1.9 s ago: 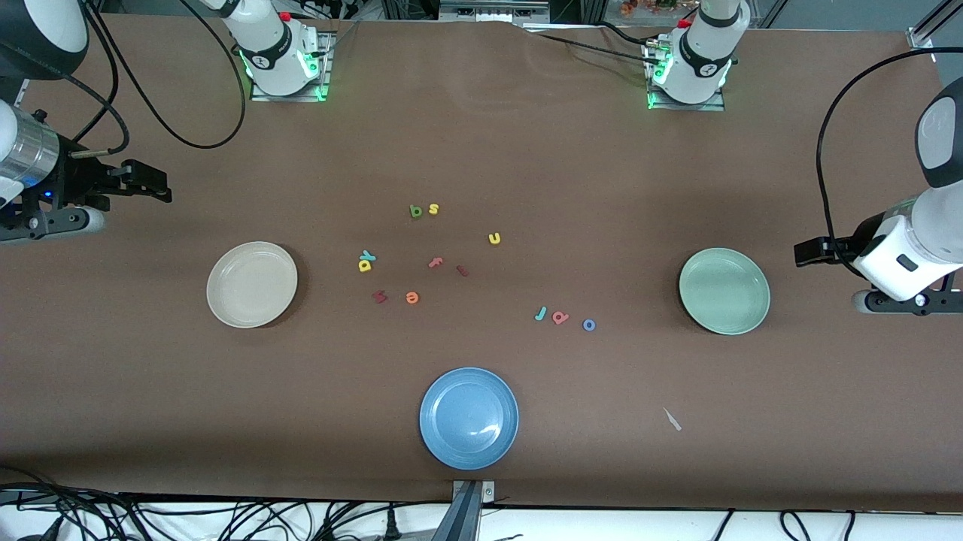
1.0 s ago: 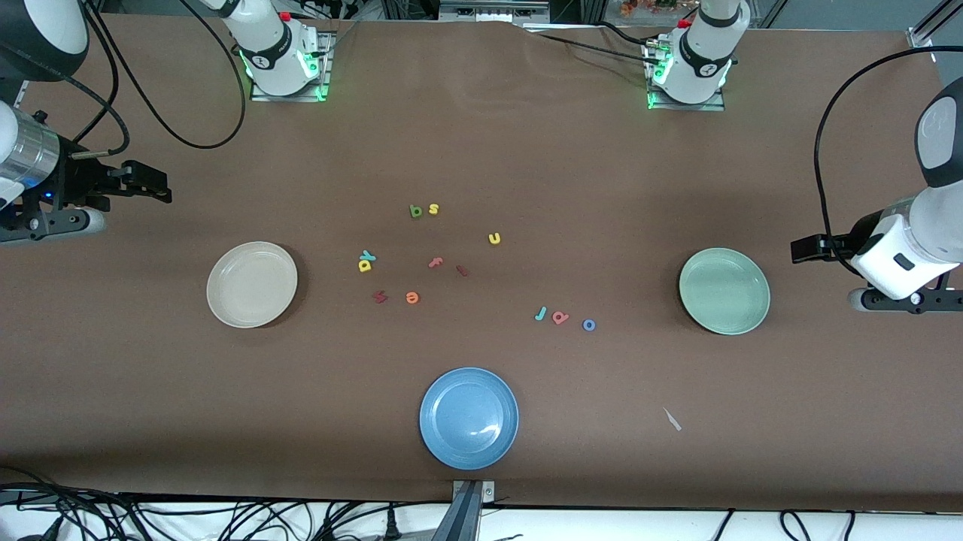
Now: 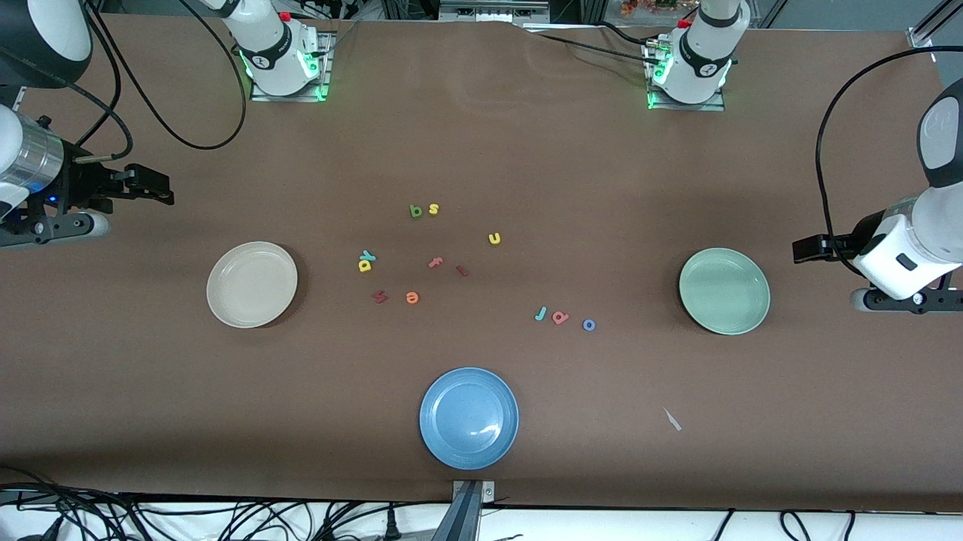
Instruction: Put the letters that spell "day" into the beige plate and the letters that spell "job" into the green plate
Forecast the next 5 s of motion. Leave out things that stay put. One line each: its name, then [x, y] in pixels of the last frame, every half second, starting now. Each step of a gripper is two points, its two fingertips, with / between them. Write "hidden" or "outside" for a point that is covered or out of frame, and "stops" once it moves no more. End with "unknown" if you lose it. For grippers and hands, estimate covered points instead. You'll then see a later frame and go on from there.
robot's right gripper: [114, 208]/[170, 200] [115, 208]/[170, 200] [115, 208]/[170, 200] [115, 208]/[171, 200] [122, 207]/[177, 199] [124, 206]/[179, 198] [124, 205]/[180, 198] [124, 205]/[180, 198] [140, 209]/[195, 200] [187, 226]/[241, 217] [207, 242]/[258, 234]

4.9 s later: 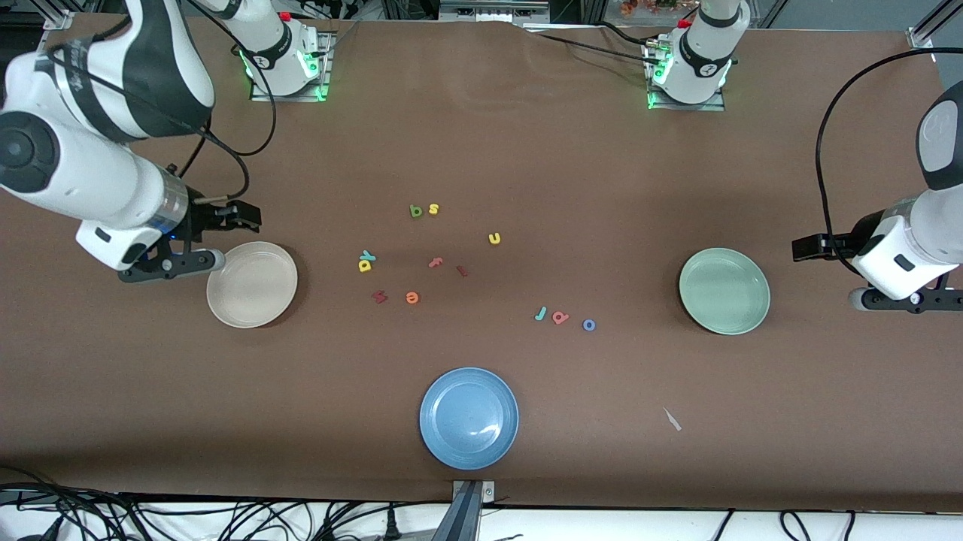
robot's left gripper: [796, 254]/[853, 254] [784, 255]/[840, 254] [708, 275]/[757, 267] [639, 302]/[678, 283] [598, 337]/[626, 309] [591, 338]/[618, 309] [576, 339]/[602, 311] [578, 340]/[602, 312] [580, 336]/[597, 316] [580, 334]/[594, 318] [582, 330]/[590, 321]
robot's right gripper: [202, 237]/[254, 229] [249, 266]/[296, 256] [305, 269]/[347, 262] [327, 266]/[366, 259] [339, 271]/[374, 265] [347, 272]/[377, 266] [351, 273]/[376, 268] [354, 274]/[373, 270] [359, 273]/[371, 270] [357, 272]/[369, 269] [305, 274]/[318, 270]

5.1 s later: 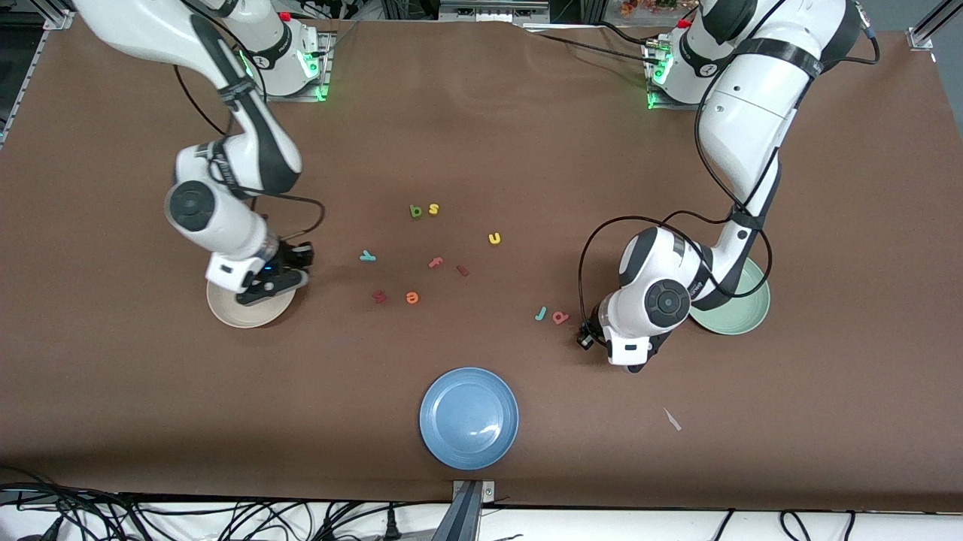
robot's left gripper: [583, 329]/[589, 322] [588, 332]/[595, 325] [659, 300]/[668, 293] [712, 283]/[722, 279] [703, 282]/[720, 275] [669, 285]/[706, 268] [595, 307]/[625, 282] [566, 328]/[594, 301] [550, 327]/[577, 301] [551, 326]/[573, 304] [551, 323]/[568, 306]
robot's right gripper: [291, 276]/[304, 271] [231, 279]/[245, 271] [226, 279]/[256, 266] [292, 274]/[326, 264] [334, 264]/[369, 258] [341, 263]/[375, 259] [348, 260]/[381, 256] [352, 260]/[379, 257] [359, 260]/[375, 258] [357, 261]/[373, 259] [297, 273]/[313, 268]

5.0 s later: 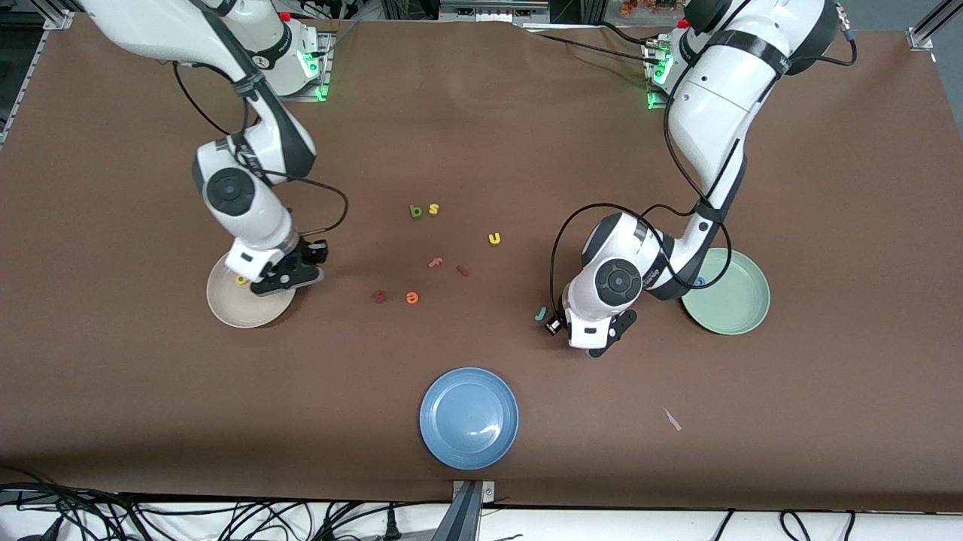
robot's left gripper: [551, 323]/[568, 306] [553, 321]/[566, 308] [554, 319]/[564, 310] [555, 321]/[565, 311] [579, 321]/[589, 311] [674, 292]/[687, 283] [734, 270]/[748, 264] [730, 272]/[743, 267] [723, 286]/[760, 271] [640, 290]/[676, 266] [569, 322]/[595, 296]
robot's right gripper: [296, 273]/[312, 269] [241, 282]/[266, 273] [254, 276]/[288, 267] [323, 249]/[358, 248] [380, 218]/[416, 217] [397, 208]/[432, 203] [394, 208]/[428, 200] [394, 209]/[426, 201] [398, 210]/[426, 203] stops

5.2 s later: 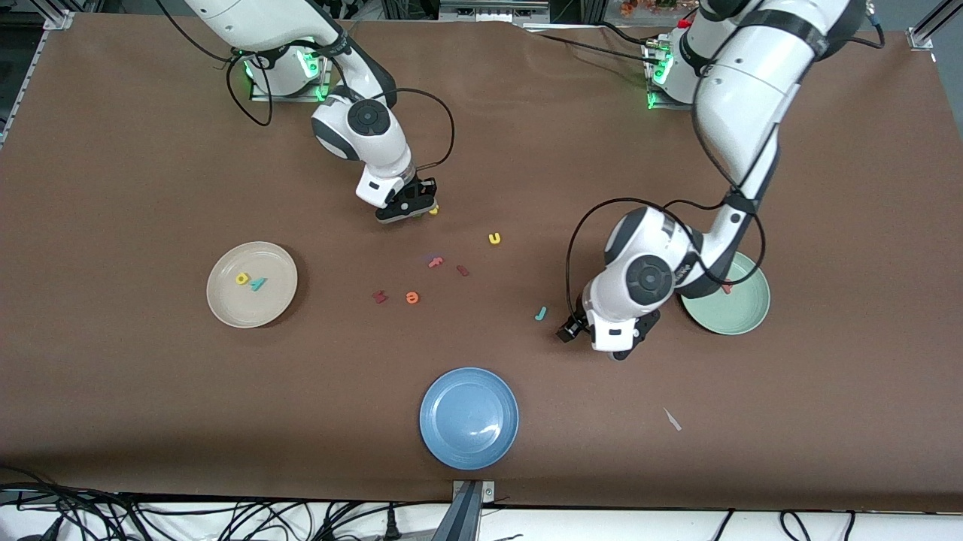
teal letter j: [540, 313] [540, 313] hidden hidden hidden hidden hidden hidden hidden [716, 277] [716, 277]
robot's left gripper: [563, 329]/[587, 302] [544, 330]/[567, 302] [533, 325]/[552, 301] [531, 321]/[547, 301] [532, 320]/[544, 304] [534, 318]/[542, 307] [538, 324]/[547, 314] [614, 314]/[625, 303] [701, 281]/[715, 273] [726, 275]/[739, 269] [711, 275]/[731, 267]
robot's right gripper: [408, 213]/[422, 209] [400, 221]/[411, 218] [321, 244]/[333, 240] [253, 261]/[267, 255] [242, 264]/[278, 249] [219, 273]/[260, 259] [207, 262]/[249, 251] [147, 242]/[195, 233] [114, 217]/[167, 208] [93, 176]/[151, 167] [107, 168]/[164, 160]

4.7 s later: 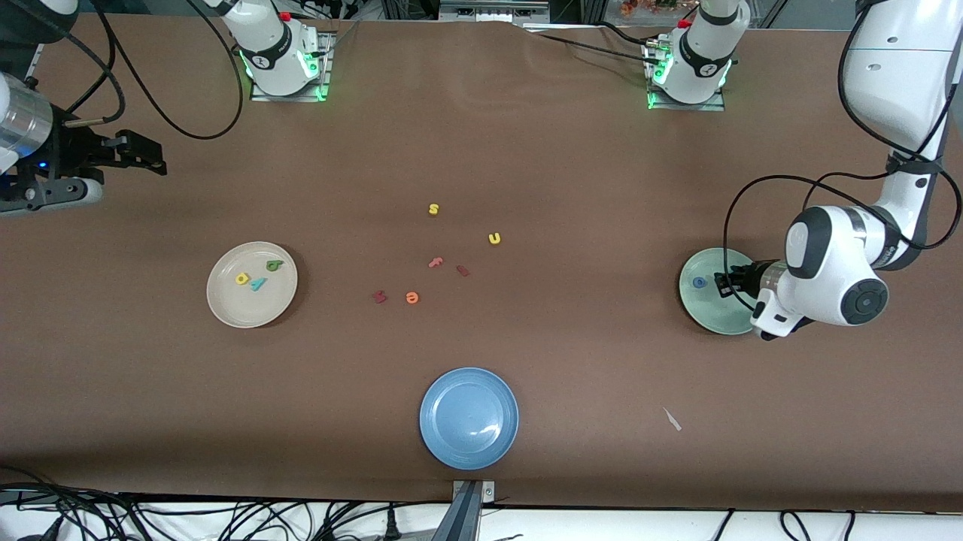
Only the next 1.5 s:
robot's left gripper: [718, 275]/[731, 270] [710, 281]/[741, 268] [760, 316]/[799, 298] [799, 295]/[846, 279]

